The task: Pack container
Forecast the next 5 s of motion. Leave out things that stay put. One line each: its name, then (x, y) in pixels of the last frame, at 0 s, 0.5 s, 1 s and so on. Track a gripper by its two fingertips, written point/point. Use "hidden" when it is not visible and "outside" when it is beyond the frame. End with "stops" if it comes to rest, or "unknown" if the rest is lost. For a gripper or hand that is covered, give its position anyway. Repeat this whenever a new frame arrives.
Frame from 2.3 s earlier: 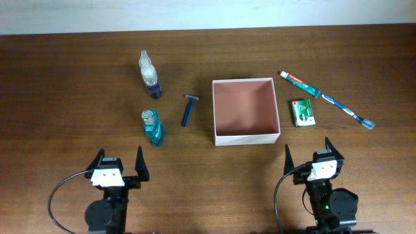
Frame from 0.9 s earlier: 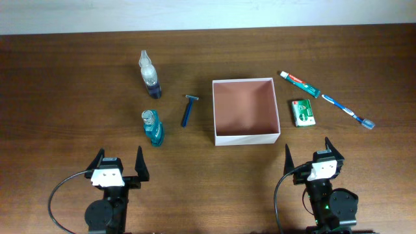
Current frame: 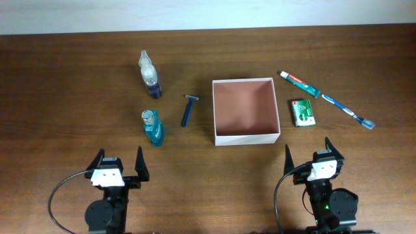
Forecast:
robot's left gripper: (104, 150)/(138, 148) (104, 150)/(138, 148) (104, 150)/(138, 148) (102, 145)/(138, 144) (70, 119)/(117, 118) (89, 87)/(132, 98) (122, 89)/(154, 96) (132, 109)/(166, 114) (126, 116)/(160, 112) (130, 118)/(163, 115) (135, 127)/(167, 125)

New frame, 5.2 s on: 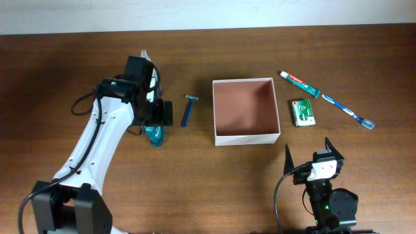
teal mouthwash bottle: (153, 128) (153, 128) (153, 128) (154, 128) (154, 129) (157, 119) (163, 95) (206, 82) (234, 84) (235, 90) (231, 91)
robot's left gripper: (137, 122)/(168, 119) (139, 124)/(170, 122) (144, 123)/(165, 122) (146, 123)/(163, 122) (147, 124)/(160, 124) (148, 125)/(159, 124) (145, 98)/(158, 97) (202, 73)/(215, 76) (230, 80)/(242, 84) (231, 86)/(243, 90) (226, 89)/(238, 92)

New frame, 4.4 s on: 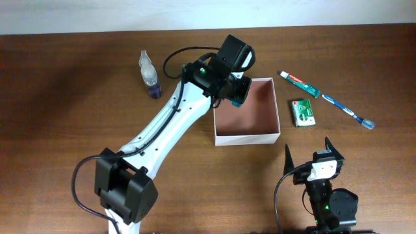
teal mouthwash bottle: (236, 90) (231, 91) (227, 93) (224, 95) stops
robot's left gripper: (232, 85)/(243, 89) (227, 89)/(238, 92) (222, 89)/(233, 91) (219, 94)/(230, 96) (218, 99)/(230, 100) (217, 96)/(228, 98) (214, 93)/(232, 95) (217, 75)/(237, 78) (151, 43)/(188, 41) (119, 57)/(153, 49) (134, 70)/(159, 65)

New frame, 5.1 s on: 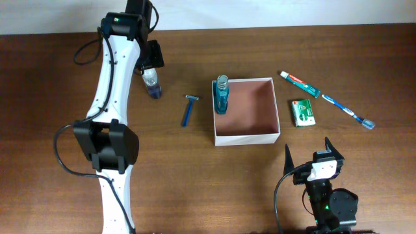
clear pump bottle with purple liquid: (150, 76) (150, 76) (150, 76) (150, 76) (150, 77) (150, 77) (150, 79) (148, 76) (172, 65) (185, 56) (216, 55)
robot's left gripper: (136, 70)/(156, 65) (139, 69)/(158, 66) (141, 67)/(157, 65) (142, 68)/(155, 66) (144, 69)/(153, 68) (143, 69)/(153, 68) (143, 71)/(152, 70) (142, 66)/(150, 64) (159, 42)/(169, 41) (180, 26)/(189, 26) (214, 25)/(223, 26)

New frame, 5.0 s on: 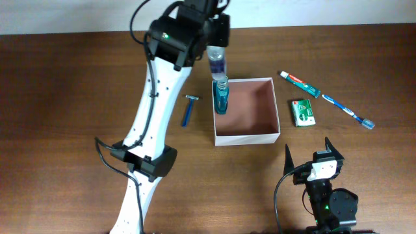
clear pump bottle with purple liquid: (216, 55) (236, 58) (244, 65) (240, 79) (239, 83) (239, 83) (239, 85) (238, 86) (237, 88) (240, 95) (240, 96)
robot's left gripper: (214, 25)/(223, 26) (236, 24)/(246, 26) (245, 32)/(255, 33) (240, 52)/(249, 53) (240, 60)/(248, 61) (239, 61)/(248, 63) (239, 66)/(247, 67) (239, 67)/(247, 68) (237, 71)/(245, 72) (233, 70)/(249, 73) (235, 66)/(252, 69)

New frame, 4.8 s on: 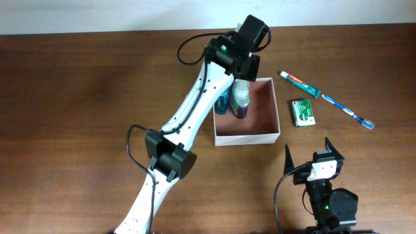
robot's left gripper: (234, 68)/(251, 71) (238, 47)/(257, 51) (160, 26)/(191, 27) (129, 40)/(167, 38) (138, 68)/(171, 64) (148, 88)/(180, 88) (142, 81)/(174, 82) (125, 80)/(157, 79) (116, 82)/(148, 81) stops
robot's right gripper: (288, 146)/(323, 140) (288, 146)/(323, 140) (288, 146)/(323, 140) (288, 146)/(323, 140) (288, 146)/(323, 140) (288, 146)/(323, 140) (288, 146)/(323, 140) (299, 137)/(338, 133) (335, 106)/(377, 106) (317, 114)/(348, 115) (300, 114)/(327, 109)

